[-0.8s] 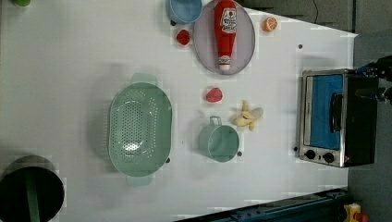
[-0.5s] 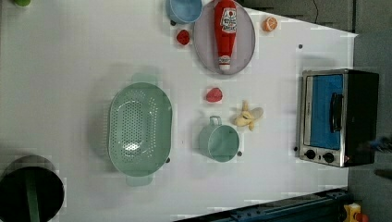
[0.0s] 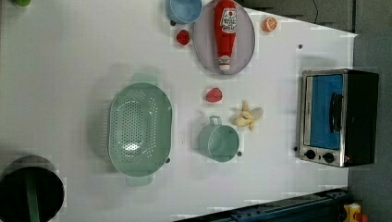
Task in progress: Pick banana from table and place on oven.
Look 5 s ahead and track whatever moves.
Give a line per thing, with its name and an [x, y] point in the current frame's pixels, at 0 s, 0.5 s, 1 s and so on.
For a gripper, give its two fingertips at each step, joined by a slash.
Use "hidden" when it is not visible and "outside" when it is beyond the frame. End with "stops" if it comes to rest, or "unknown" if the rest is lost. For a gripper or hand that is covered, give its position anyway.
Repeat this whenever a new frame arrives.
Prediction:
peeled toy banana: [248, 117] [248, 117] [248, 117] [248, 117] [248, 120] [252, 120] [281, 112] [340, 103] [371, 101] [367, 109] [363, 118]
black robot gripper: outside [318, 102]/[333, 126] [286, 105]/[300, 127] [256, 109]/[271, 128] [250, 115]/[261, 128] [253, 116]/[260, 125] [283, 106]/[290, 117] [343, 95]/[352, 109] [373, 93]/[383, 108] [367, 101]/[378, 117] [362, 108]/[373, 125]

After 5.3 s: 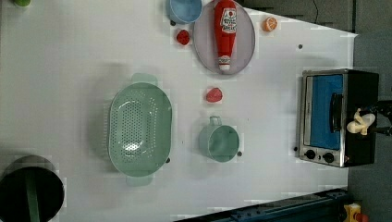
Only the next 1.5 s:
black robot gripper: [359, 113]/[370, 130] [367, 107]/[381, 126] [369, 94]/[385, 115] [353, 86]/[371, 109]

